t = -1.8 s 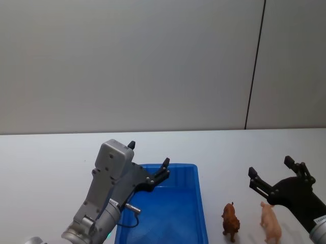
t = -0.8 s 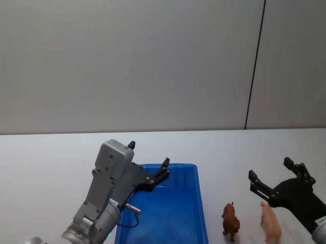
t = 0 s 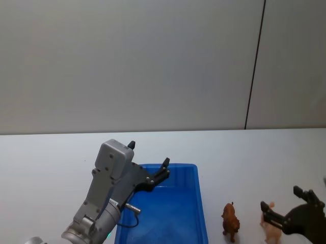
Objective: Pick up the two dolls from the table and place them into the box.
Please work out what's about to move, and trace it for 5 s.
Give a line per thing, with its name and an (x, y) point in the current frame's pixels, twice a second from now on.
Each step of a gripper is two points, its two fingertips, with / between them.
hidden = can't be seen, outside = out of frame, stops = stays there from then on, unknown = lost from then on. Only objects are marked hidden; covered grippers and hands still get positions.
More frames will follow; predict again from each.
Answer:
pink toy pig: (270, 223) (270, 223) (270, 223) (270, 221) (264, 200) (252, 175) (214, 162) (162, 207) (153, 219) stops
right gripper: (262, 202)/(295, 187) (263, 223)/(294, 210) (258, 232)/(286, 221) (263, 229)/(282, 224) (258, 208)/(275, 204) (247, 185)/(264, 179) (210, 173)/(227, 168) (175, 184)/(195, 171) (176, 191)/(200, 173) (190, 201)/(216, 182) (206, 212)/(233, 195)

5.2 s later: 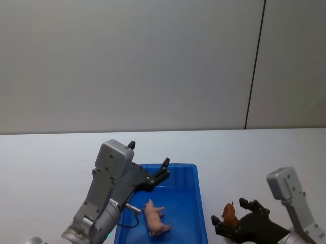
brown toy lion: (231, 222) (230, 215) (229, 208) (224, 194) (208, 175) (181, 184) (154, 193) (143, 197) stops
left gripper: (133, 142)/(168, 159) (133, 142)/(168, 159) (133, 142)/(168, 159) (133, 142)/(168, 159) (133, 142)/(168, 159) (133, 142)/(168, 159) (133, 142)/(168, 159) (133, 142)/(168, 159) (120, 147)/(155, 164) (86, 163)/(124, 178) (53, 196)/(93, 206)
right gripper: (213, 217)/(240, 200) (216, 213)/(238, 199) (218, 210)/(236, 199) (215, 198)/(230, 189) (204, 181)/(220, 169) (199, 190)/(219, 172) (194, 199)/(218, 176) (205, 205)/(232, 181) (219, 209)/(246, 186) (223, 211)/(250, 187) (224, 211)/(251, 188)

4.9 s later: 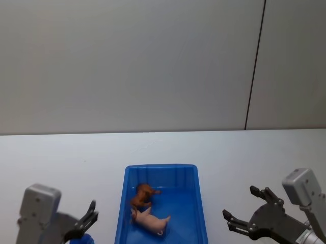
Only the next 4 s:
small blue toy: (82, 241) (82, 241) (82, 241) (82, 241) (84, 241) (89, 230) (103, 201) hidden hidden
left gripper: (54, 190)/(94, 201) (48, 222)/(87, 229) (56, 229)/(92, 235) (64, 234)/(96, 240) (73, 235)/(98, 240) (81, 223)/(101, 228) (102, 188)/(122, 195) (132, 168)/(159, 181) (156, 151)/(190, 170)

